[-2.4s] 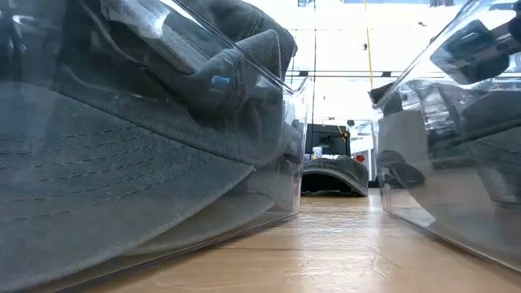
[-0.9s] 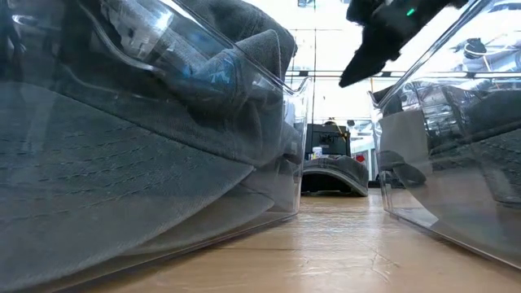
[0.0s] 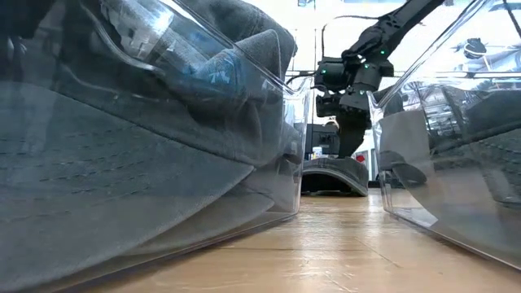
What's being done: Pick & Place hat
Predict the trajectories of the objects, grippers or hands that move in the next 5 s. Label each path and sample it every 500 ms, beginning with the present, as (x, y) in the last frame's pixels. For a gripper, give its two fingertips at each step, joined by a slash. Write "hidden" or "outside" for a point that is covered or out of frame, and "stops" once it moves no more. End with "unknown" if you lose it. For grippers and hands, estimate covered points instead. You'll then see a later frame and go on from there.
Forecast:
gray baseball cap: (331, 176) (334, 176) (339, 169) (338, 126) (333, 79) hidden hidden hidden (420, 26) (452, 72) (456, 69)
robot's right gripper: (341, 154)/(341, 160) (352, 161)/(350, 164) (358, 161)/(358, 161) (350, 98)/(350, 98) (367, 15)/(367, 15) outside outside outside outside outside outside

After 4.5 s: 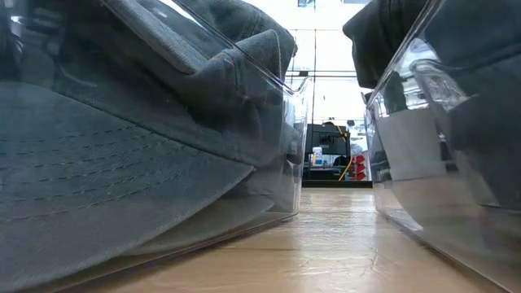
gray baseball cap: (452, 72) (456, 69) (456, 69) (455, 81) (455, 92) (454, 99) (454, 99) (454, 101) (454, 105) (453, 110) (454, 112)
robot's right gripper: outside outside outside outside outside (495, 121)/(495, 121) outside (504, 86)/(504, 86) outside outside outside

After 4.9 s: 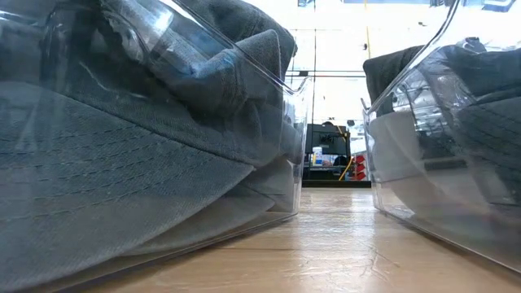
robot's left gripper: (196, 14)/(194, 6) (196, 14)/(194, 6) (198, 11)/(196, 3) (196, 3)/outside outside outside outside outside outside (8, 140)/outside (8, 94)/(11, 102)
robot's right gripper: outside outside outside outside outside outside/(410, 0) outside/(410, 10) outside/(410, 11) outside/(410, 15) stops

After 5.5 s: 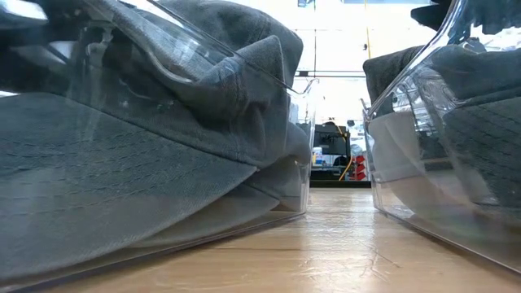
gray baseball cap: hidden hidden hidden hidden hidden hidden (300, 24) (289, 16) (304, 16) (313, 15) (315, 15)
robot's left gripper: (97, 89)/(95, 83) (103, 125)/(101, 118) (101, 142)/(91, 135) (82, 141)/(82, 141) (154, 61)/(154, 61) (231, 34)/(231, 34) (277, 17)/(277, 17) outside outside outside outside
robot's right gripper: (427, 0)/(410, 16) (427, 2)/(410, 17) (427, 2)/(410, 17) (427, 4)/(410, 19) (400, 23)/(392, 39) (368, 10)/(358, 37) (352, 1)/(342, 30) outside/(350, 29) outside/(318, 20) outside/(295, 19) outside

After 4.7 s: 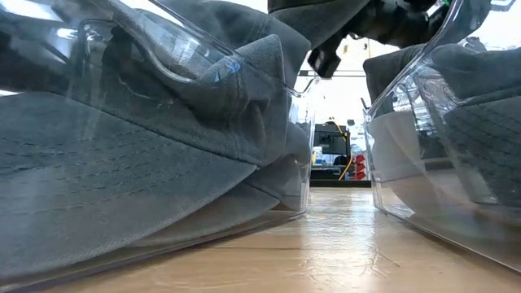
gray baseball cap: (316, 15) (315, 15) (314, 16) (293, 8) (347, 22) (395, 15) hidden hidden hidden hidden (468, 55)
robot's right gripper: outside/(288, 18) outside outside/(287, 9) outside outside outside outside outside outside outside outside

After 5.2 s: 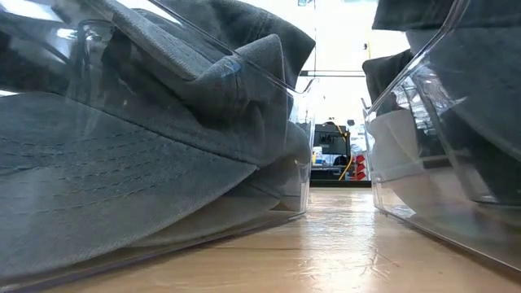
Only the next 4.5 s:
robot's left gripper: outside outside outside outside outside (159, 7)/(157, 3) (146, 27)/(143, 24) (143, 35)/(139, 31) (143, 36)/(139, 33) (145, 73)/(142, 70)
robot's right gripper: outside outside outside outside (435, 3)/(434, 3) (434, 39)/(434, 39) (437, 58)/(437, 58) (412, 70)/(412, 70) (409, 66)/(409, 66) (407, 70)/(407, 70)

